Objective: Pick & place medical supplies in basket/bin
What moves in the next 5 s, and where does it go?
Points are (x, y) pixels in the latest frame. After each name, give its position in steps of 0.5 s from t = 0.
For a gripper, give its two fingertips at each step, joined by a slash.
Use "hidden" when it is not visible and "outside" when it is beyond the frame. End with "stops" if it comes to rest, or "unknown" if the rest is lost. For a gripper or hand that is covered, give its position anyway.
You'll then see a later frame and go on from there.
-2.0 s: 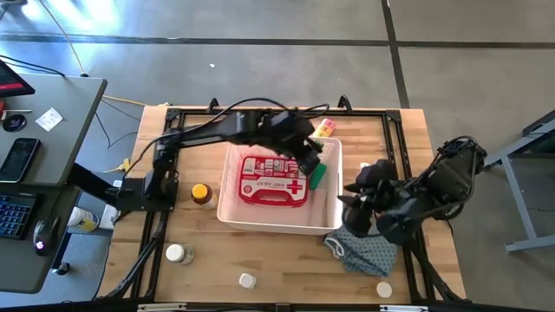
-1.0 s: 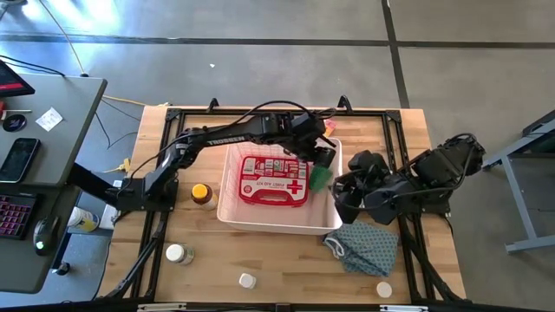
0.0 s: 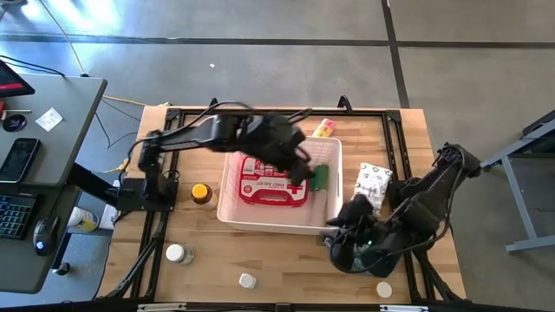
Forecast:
robot's left gripper: (308, 170)/(315, 177) (273, 202)/(281, 212) (246, 191)/(253, 203) (206, 171)/(211, 183) (186, 171)/(192, 181) (178, 164)/(187, 182) (186, 173)/(193, 191) (194, 176)/(201, 193) (196, 182)/(204, 198) stops
robot's right gripper: (322, 232)/(325, 224) (316, 255)/(318, 245) (315, 250)/(317, 241) (304, 230)/(308, 222) (287, 214)/(290, 207) (274, 185)/(278, 180) (276, 182)/(281, 178) (281, 197)/(285, 192) (288, 207)/(292, 201) stops

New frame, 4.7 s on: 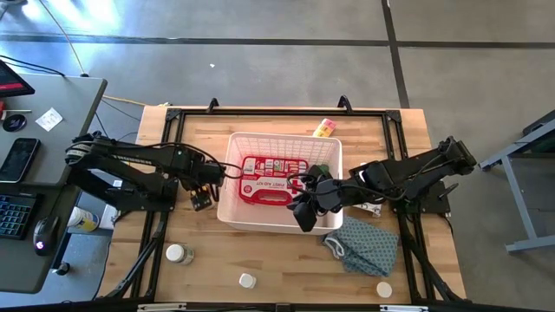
amber bottle with yellow cap: (204, 197) (204, 195) (204, 193) (206, 190) (200, 210) (202, 224) (227, 206) (248, 195) (249, 204) (243, 210) (243, 212)
robot's left gripper: (196, 180)/(203, 197) (195, 183)/(201, 196) (187, 182)/(193, 195) (198, 172)/(204, 184) (194, 188)/(198, 199) (187, 203)/(183, 213) (228, 163)/(227, 179) (243, 180)/(244, 196) (243, 193)/(242, 209) (242, 191)/(242, 210) (234, 189)/(234, 209)
robot's right gripper: (288, 207)/(293, 201) (289, 205)/(293, 200) (291, 209)/(295, 203) (291, 212)/(295, 206) (292, 215)/(295, 208) (292, 217)/(296, 210) (292, 217)/(296, 210) (309, 181)/(311, 175) (321, 176)/(323, 170) (322, 177)/(325, 171) (322, 181)/(324, 175)

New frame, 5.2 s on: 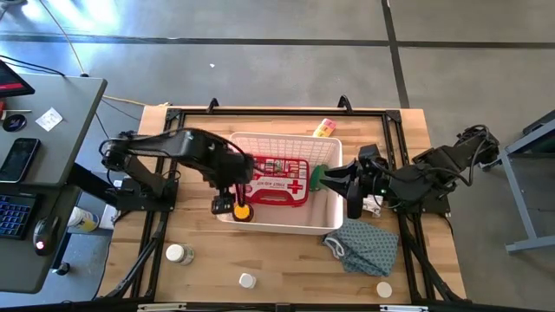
robot's left gripper: (233, 181)/(234, 202) (229, 170)/(230, 191) (200, 168)/(200, 189) (160, 206)/(161, 219) (155, 227)/(159, 240) (165, 242)/(169, 257) (167, 241)/(169, 266) (172, 239)/(173, 265) (174, 237)/(176, 263) (176, 240)/(177, 262) (170, 254)/(172, 265)
robot's right gripper: (320, 180)/(323, 174) (294, 192)/(298, 186) (291, 184)/(295, 180) (290, 187)/(294, 182) (307, 222)/(310, 215) (328, 244)/(330, 236) (330, 235)/(332, 227) (326, 226)/(329, 218) stops

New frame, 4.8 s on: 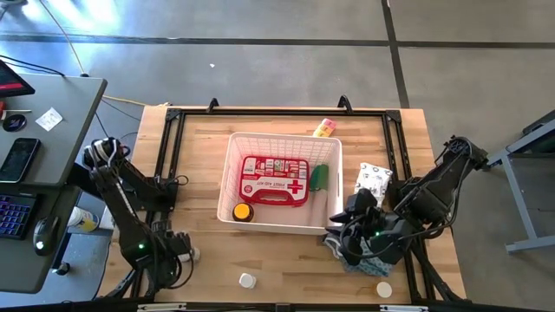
white-capped bottle with green and white label: (186, 254) hidden hidden hidden hidden (175, 260) (173, 260) (170, 261) (169, 261) (168, 260) (171, 255)
robot's left gripper: (171, 247)/(173, 262) (166, 260)/(167, 267) (168, 254)/(172, 278) (187, 241)/(192, 262) (183, 245)/(187, 265) (175, 250)/(180, 270) (170, 249)/(176, 269) (162, 251)/(168, 273) (164, 249)/(169, 272) (162, 253)/(166, 270) (164, 249)/(167, 265)
robot's right gripper: (327, 228)/(330, 220) (326, 227)/(330, 219) (325, 220)/(328, 212) (322, 218)/(326, 211) (321, 215)/(324, 207) stops

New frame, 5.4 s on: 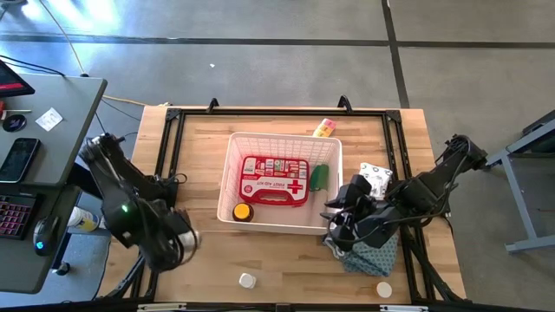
white-capped bottle with green and white label: (180, 242) (206, 231) (234, 215) (262, 199) (265, 211) stops
robot's left gripper: (171, 233)/(176, 250) (197, 220)/(197, 240) (238, 168)/(238, 187) (257, 187)/(251, 202) (263, 196)/(259, 212) (259, 200)/(261, 218) (262, 197)/(268, 218) (274, 187)/(278, 209) (281, 155)/(283, 179) (280, 130)/(278, 158) (298, 140)/(289, 165)
robot's right gripper: (322, 214)/(325, 206) (323, 216)/(326, 208) (316, 201)/(321, 195) (315, 211)/(320, 206) (322, 220)/(326, 214) (328, 225)/(331, 217) (336, 233)/(339, 225) (336, 231)/(340, 223) (303, 195)/(307, 189) (290, 181)/(295, 176) (279, 195)/(283, 190)

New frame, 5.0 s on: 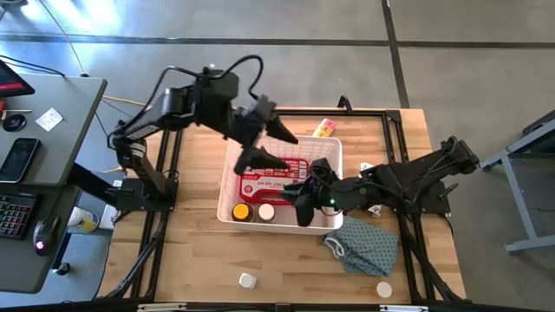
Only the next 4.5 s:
robot's left gripper: (298, 140)/(289, 165) (309, 137)/(302, 161) (264, 189)/(257, 223) (242, 201)/(233, 236) (219, 201)/(214, 234) (217, 202)/(213, 234) (213, 213)/(213, 242) (216, 224)/(218, 254) stops
robot's right gripper: (279, 195)/(283, 190) (305, 236)/(308, 229) (278, 254)/(279, 246) (252, 269)/(254, 259) (254, 275)/(257, 267) (257, 291)/(259, 282) (244, 293)/(246, 278) (241, 290)/(242, 269) stops

